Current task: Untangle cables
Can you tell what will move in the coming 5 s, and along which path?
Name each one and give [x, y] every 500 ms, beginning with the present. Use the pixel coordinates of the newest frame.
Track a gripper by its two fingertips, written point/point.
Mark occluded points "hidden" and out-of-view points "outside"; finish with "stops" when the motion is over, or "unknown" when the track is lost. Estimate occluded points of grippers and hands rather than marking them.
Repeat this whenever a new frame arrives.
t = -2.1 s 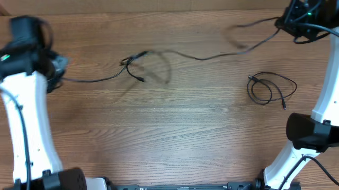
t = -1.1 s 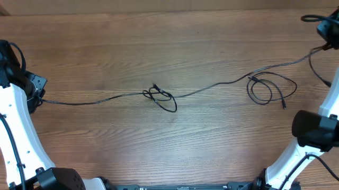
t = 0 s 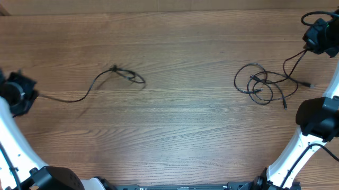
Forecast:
black cable with silver plug: [102, 82] [136, 74] [150, 74] [159, 74] [159, 75] [158, 77] [157, 80] [156, 85] [153, 88] [159, 88] [180, 81]
long black USB cable: [275, 75] [268, 79] [275, 88] [277, 91] stops
robot's left gripper: [39, 93]/[39, 92] [89, 85]/[89, 85] [114, 91]/[114, 90] [132, 99]/[132, 99] [133, 105]/[134, 105] [127, 108]/[140, 103] [116, 108]/[139, 100] [116, 90]/[138, 83] stops
robot's right gripper: [306, 47]/[306, 48] [287, 45]/[308, 62] [267, 48]/[290, 62] [207, 51]/[229, 55] [153, 60]/[173, 53] [148, 70]/[165, 62] [159, 73]/[161, 72] [162, 78]/[166, 76] [157, 78]/[163, 76] [158, 84]/[159, 83] [182, 69]/[182, 69]

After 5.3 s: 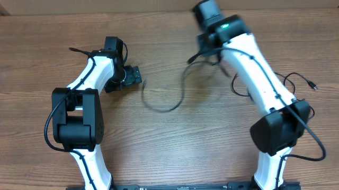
black cable with silver plug: [192, 78] [249, 57] [237, 71] stops
robot's left gripper: [117, 88]/[138, 81] [117, 88]/[138, 81] [117, 88]/[138, 81] [117, 88]/[138, 81] [117, 88]/[138, 81] [117, 88]/[138, 81] [117, 88]/[138, 81] [117, 88]/[138, 81] [119, 86]/[141, 80] [101, 55]/[130, 48] [100, 68]/[128, 63]
robot's right gripper: [218, 46]/[218, 46] [271, 36]/[271, 36] [244, 49]/[271, 52] [236, 46]/[262, 49] stops

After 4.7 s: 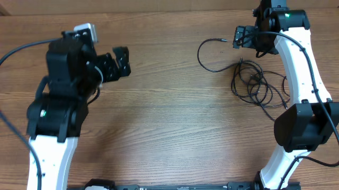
robot's left gripper: [95, 58]/[125, 51] [111, 76]/[136, 70] [114, 98]/[136, 94] [110, 112]/[132, 107] [103, 116]/[127, 112] [95, 112]/[123, 111] stops
robot's right gripper: [235, 44]/[261, 48] [235, 44]/[261, 48] [235, 44]/[261, 48] [235, 44]/[261, 48] [235, 44]/[261, 47] [235, 44]/[261, 48] [235, 44]/[261, 48] [235, 44]/[261, 48] [235, 44]/[261, 48] [253, 27]/[287, 30] [280, 34]/[321, 39]

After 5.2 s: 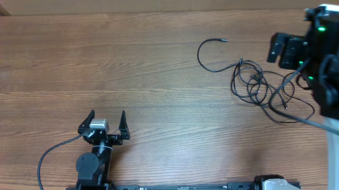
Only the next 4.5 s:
robot's right gripper: [271, 41]/[310, 44] [239, 65]/[266, 66] [229, 100]/[253, 101] [229, 108]/[252, 108] [229, 111]/[253, 111] [233, 112]/[257, 111] [235, 110]/[262, 103] stops

